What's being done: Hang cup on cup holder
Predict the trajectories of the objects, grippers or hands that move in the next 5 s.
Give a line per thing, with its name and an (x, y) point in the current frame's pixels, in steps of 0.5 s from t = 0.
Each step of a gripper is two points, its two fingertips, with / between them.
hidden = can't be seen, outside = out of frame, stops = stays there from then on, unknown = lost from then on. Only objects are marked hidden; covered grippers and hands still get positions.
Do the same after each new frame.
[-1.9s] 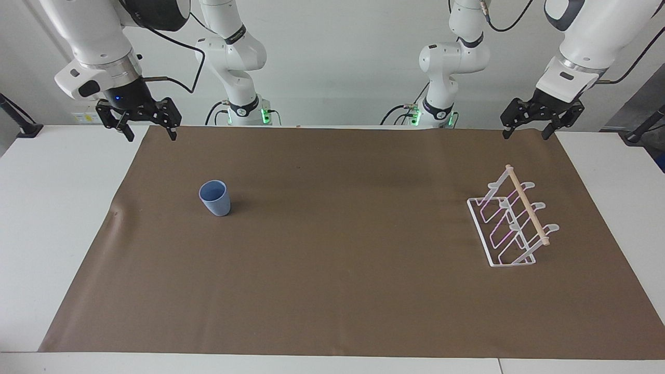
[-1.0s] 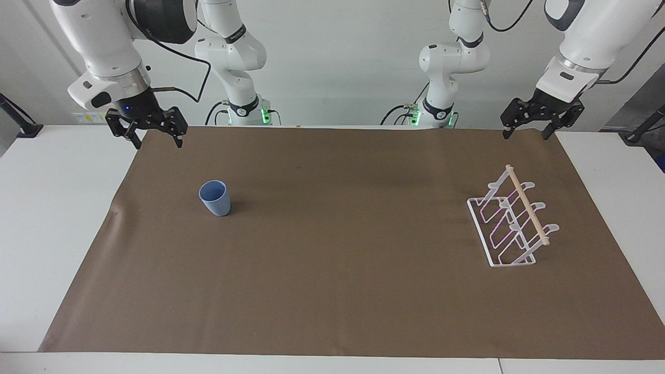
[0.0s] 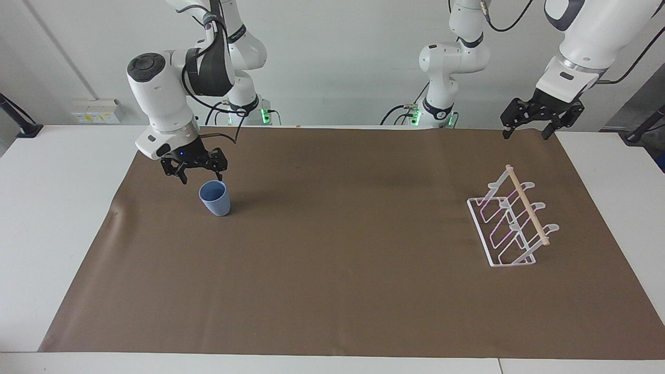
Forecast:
blue plastic cup: (215, 197) (215, 197) (215, 197) (215, 197) (215, 197) (217, 197) (217, 196) (219, 198) (234, 199) (263, 193) (301, 180)
robot's left gripper: (508, 136)/(544, 136) (508, 136)/(544, 136) (508, 136)/(544, 136) (508, 136)/(544, 136) (508, 136)/(544, 136) (507, 136)/(543, 136) (497, 135)/(532, 136) (491, 136)/(525, 138) (479, 133)/(509, 137) (473, 139)/(489, 138) (474, 148)/(466, 133)
robot's right gripper: (187, 182)/(220, 179) (204, 194)/(235, 189) (211, 195)/(240, 190) (213, 193)/(242, 188) (219, 193)/(240, 190) (224, 193)/(236, 191) (229, 192)/(231, 192) (228, 194)/(230, 194) (246, 193)/(247, 192) (272, 184)/(274, 183) (310, 170)/(311, 169)

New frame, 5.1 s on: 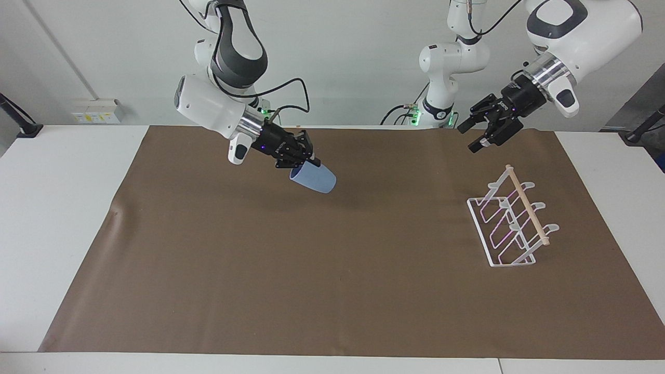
blue plastic cup: (313, 177) (348, 153) (373, 141) (392, 134) (393, 133) (394, 132) (394, 130) (397, 128) (419, 140) (443, 149) (471, 160)
robot's left gripper: (470, 148)/(459, 131) (435, 147)/(427, 125) (420, 146)/(411, 122) (403, 145)/(396, 122) (404, 147)/(398, 123) (404, 145)/(400, 128) (401, 142)/(399, 125) (405, 143)/(402, 126) (427, 155)/(426, 139) (450, 157)/(455, 143) (482, 168)/(491, 155)
robot's right gripper: (321, 164)/(322, 163) (351, 141)/(352, 139) (376, 127)/(377, 126) (395, 120)/(397, 119) (395, 120)/(397, 118) (396, 118)/(397, 117) (393, 121)/(397, 115) (383, 128)/(396, 106) (374, 133)/(392, 105) (359, 143)/(382, 116) (339, 154)/(365, 129)

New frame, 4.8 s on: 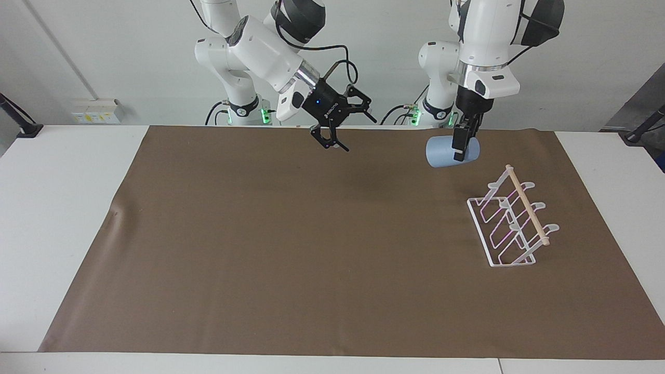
blue plastic cup: (452, 151) (497, 174) (533, 199) (538, 210) (535, 217) (526, 220) (521, 222) (503, 238) stops
robot's left gripper: (461, 160)/(470, 146) (509, 181)/(519, 168) (544, 205)/(556, 190) (544, 219)/(558, 203) (544, 226)/(557, 210) (533, 230)/(546, 214) (526, 231)/(540, 215) (522, 231)/(540, 212) (524, 235)/(539, 215) (515, 228)/(531, 208) (520, 188)/(547, 174)
robot's right gripper: (349, 149)/(374, 123) (323, 151)/(351, 127) (302, 142)/(332, 121) (263, 136)/(297, 117) (209, 139)/(248, 126) (164, 135)/(205, 129) (152, 139)/(192, 134) (149, 145)/(188, 140) stops

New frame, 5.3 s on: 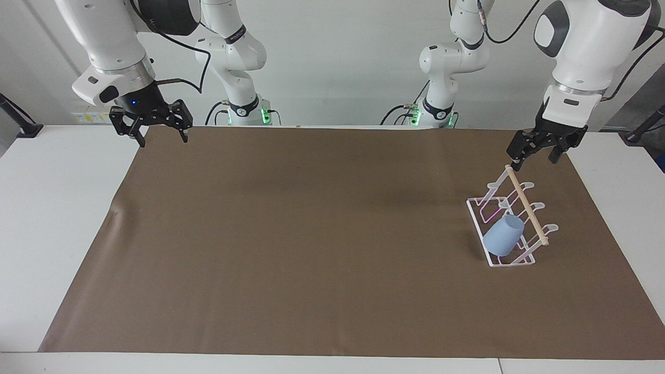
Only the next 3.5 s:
robot's left gripper: (517, 167)/(553, 160) (497, 154)/(534, 155) (488, 145)/(523, 145) (515, 140)/(552, 139) (516, 145)/(553, 145) stops

